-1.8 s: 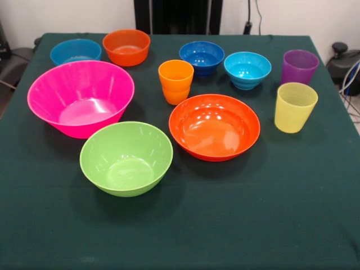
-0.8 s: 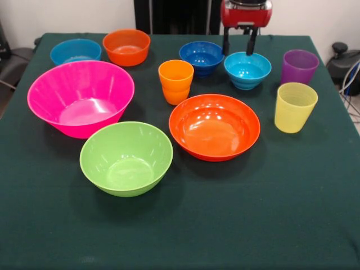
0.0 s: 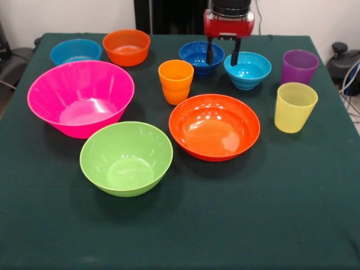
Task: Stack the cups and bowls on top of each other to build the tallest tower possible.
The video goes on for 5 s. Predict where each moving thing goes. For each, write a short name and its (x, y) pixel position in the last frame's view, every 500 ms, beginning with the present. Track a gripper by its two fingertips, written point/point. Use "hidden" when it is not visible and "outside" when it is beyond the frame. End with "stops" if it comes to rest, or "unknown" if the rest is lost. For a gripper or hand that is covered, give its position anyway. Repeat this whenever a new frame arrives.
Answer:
gripper: (233, 65)/(215, 64) (236, 68)/(218, 67) (238, 75)/(219, 74) (234, 91)/(216, 90) (234, 94)/(215, 93) (234, 95)/(215, 94) (234, 95)/(215, 94) (226, 90)/(206, 88) (211, 82)/(190, 79) (214, 81)/(193, 79) (214, 81)/(194, 80)

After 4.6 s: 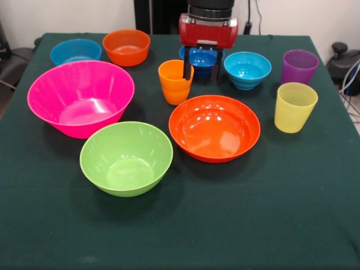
gripper: (214, 81)/(193, 79) (214, 82)/(194, 81) (208, 80)/(187, 79) (186, 81)/(165, 79) (184, 90)/(164, 89) (193, 97)/(173, 97) (192, 94)/(172, 94) (186, 86)/(164, 85) (172, 98)/(151, 98) (159, 112)/(139, 112) (160, 114)/(141, 115)

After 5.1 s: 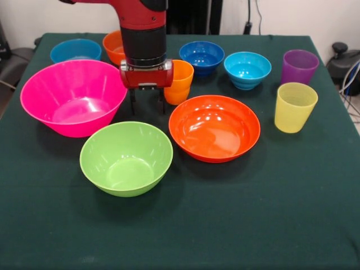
gripper: (161, 114)/(142, 115) (155, 107)/(135, 107) (144, 93)/(122, 92) (145, 89)/(123, 89) (151, 95)/(130, 95) (158, 99)/(138, 100) (152, 96)/(132, 97) (142, 79)/(120, 79) (150, 68)/(128, 67) (156, 73)/(137, 72) (140, 75)/(120, 74)

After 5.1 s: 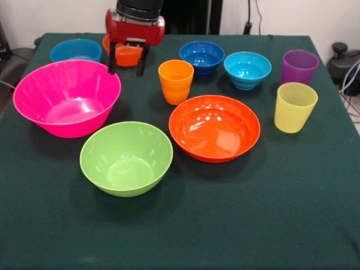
gripper: (138, 75)/(118, 74) (129, 77)/(108, 75) (128, 79)/(108, 77) (126, 81)/(106, 79) (124, 83)/(103, 80) (128, 93)/(108, 91) (131, 96)/(112, 95) (131, 96)/(112, 95) (129, 103)/(110, 102) (130, 112)/(111, 112) (129, 116)/(110, 115)

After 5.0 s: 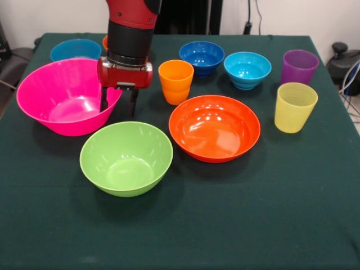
large pink bowl: (70, 96) (70, 96) (55, 104) (51, 106) (52, 107) (53, 108) (56, 111) (64, 111) (68, 106) (66, 96) (65, 92)
gripper: (129, 116)/(110, 115) (124, 116)/(105, 115) (103, 114)/(103, 114) (102, 116)/(102, 116) (102, 116)/(102, 116) (101, 111)/(101, 111) (106, 113)/(106, 113) (113, 112)/(113, 112) (116, 107)/(116, 107) (116, 94)/(116, 94) (116, 92)/(116, 92)

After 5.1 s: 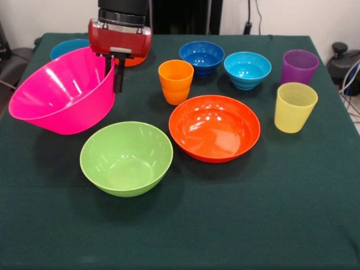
large pink bowl: (65, 92) (64, 91) (63, 89) (64, 88) (69, 85) (74, 85) (78, 86) (88, 88) (88, 91) (87, 94) (87, 97)
gripper: (116, 92)/(116, 92) (114, 90)/(114, 90) (115, 89)/(115, 89) (116, 88)/(116, 88) (122, 86)/(122, 86) (127, 85)/(127, 85) (131, 86)/(131, 86) (142, 88)/(142, 88) (143, 89)/(143, 89) (140, 95)/(140, 95) (142, 98)/(142, 98)

